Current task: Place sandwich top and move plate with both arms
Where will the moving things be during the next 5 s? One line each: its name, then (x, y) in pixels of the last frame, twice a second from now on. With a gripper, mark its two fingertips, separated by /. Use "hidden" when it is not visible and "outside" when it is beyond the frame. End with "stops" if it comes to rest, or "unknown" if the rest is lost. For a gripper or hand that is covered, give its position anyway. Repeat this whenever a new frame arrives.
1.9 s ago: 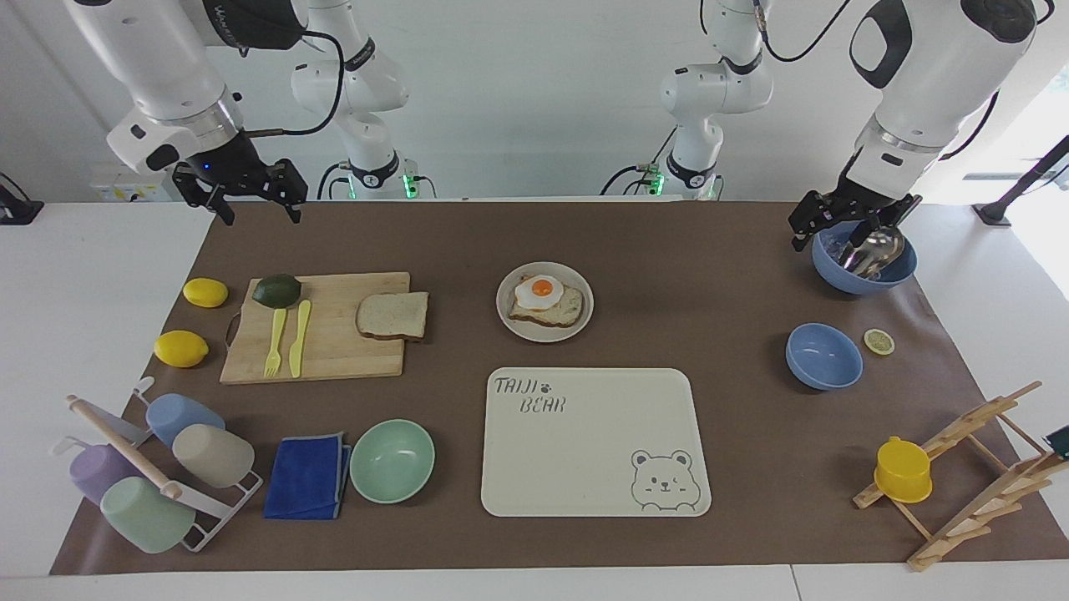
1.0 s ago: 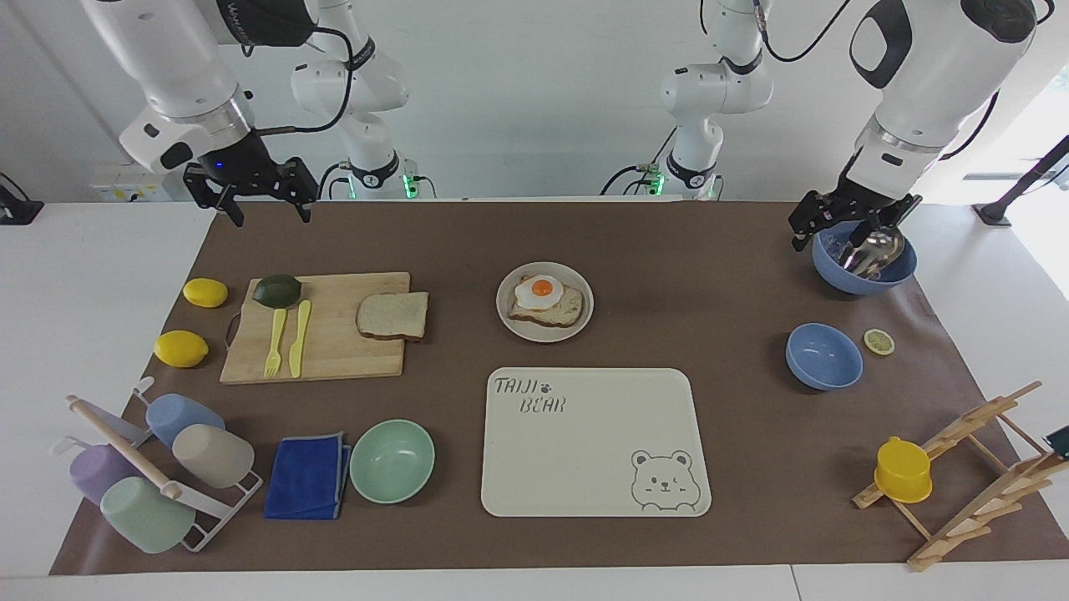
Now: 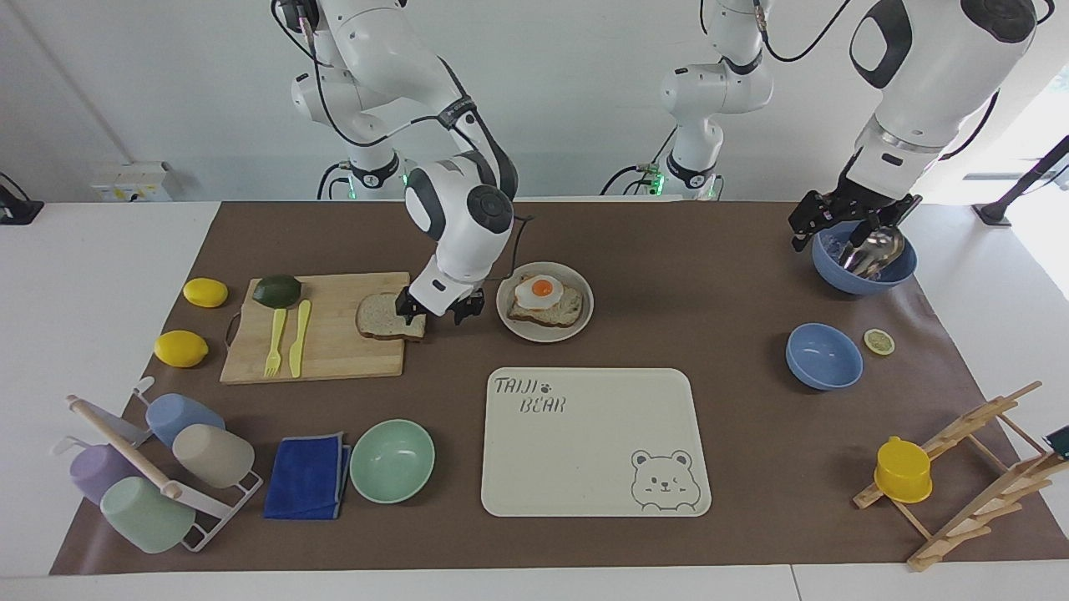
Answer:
plain bread slice: (393, 316) (393, 316) (393, 316) (383, 317) (404, 313) (505, 291) (531, 291) stops
robot's left gripper: (801, 246)/(855, 241) (798, 243)/(853, 238) (795, 239)/(850, 234) (799, 241)/(854, 236) (805, 242)/(859, 236) (803, 241)/(858, 236) (784, 240)/(836, 236) (769, 237)/(819, 235) (725, 245)/(773, 247) (614, 266)/(656, 270) (589, 287)/(619, 290)
robot's right gripper: (409, 321)/(454, 321) (391, 321)/(433, 321) (389, 319)/(431, 320) (393, 320)/(419, 321) (417, 312)/(422, 312) (528, 280)/(531, 280) (557, 285)/(560, 285) (546, 286)/(574, 286) (449, 284)/(501, 286) (313, 224)/(374, 226) (264, 229)/(325, 228)

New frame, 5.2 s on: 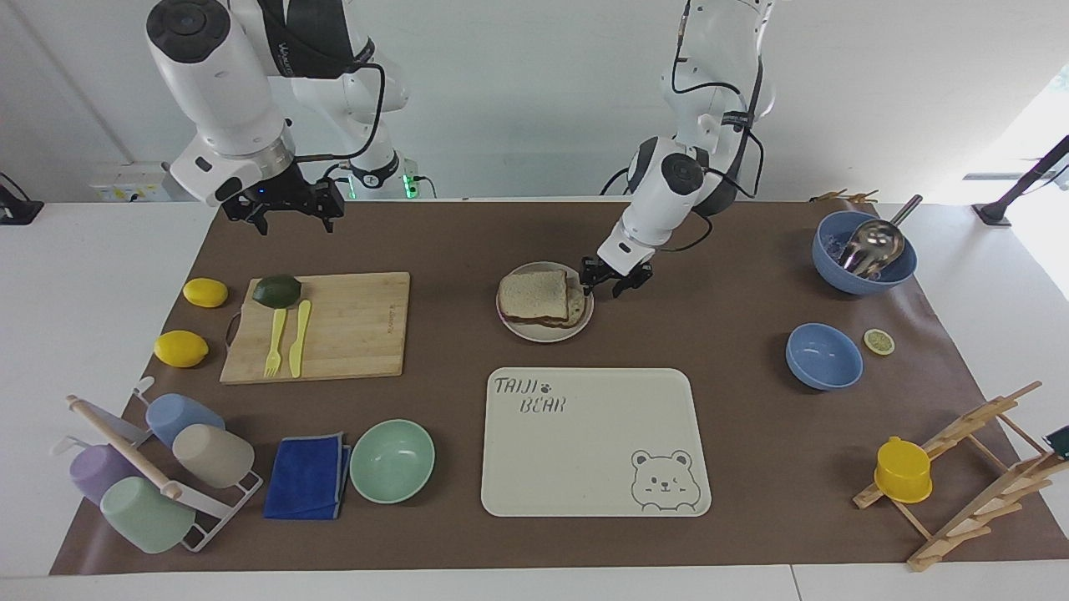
plain bread slice: (533, 297) (533, 297) (532, 297) (535, 299) (556, 318) (583, 386) (603, 439) stops
round beige plate: (545, 302) (545, 302) (544, 302) (547, 304) (568, 321) (594, 387) (613, 441) stops
bread slice with fried egg: (545, 300) (545, 300) (544, 300) (547, 303) (569, 321) (596, 387) (614, 438) stops
robot's left gripper: (587, 294)/(614, 295) (582, 298)/(603, 299) (586, 301)/(592, 302) (589, 302)/(591, 302) (619, 310)/(621, 310) (650, 380)/(652, 379) (668, 425)/(670, 425) (662, 427)/(678, 425) (702, 392)/(743, 386) (782, 284)/(832, 278) (775, 221)/(827, 219)

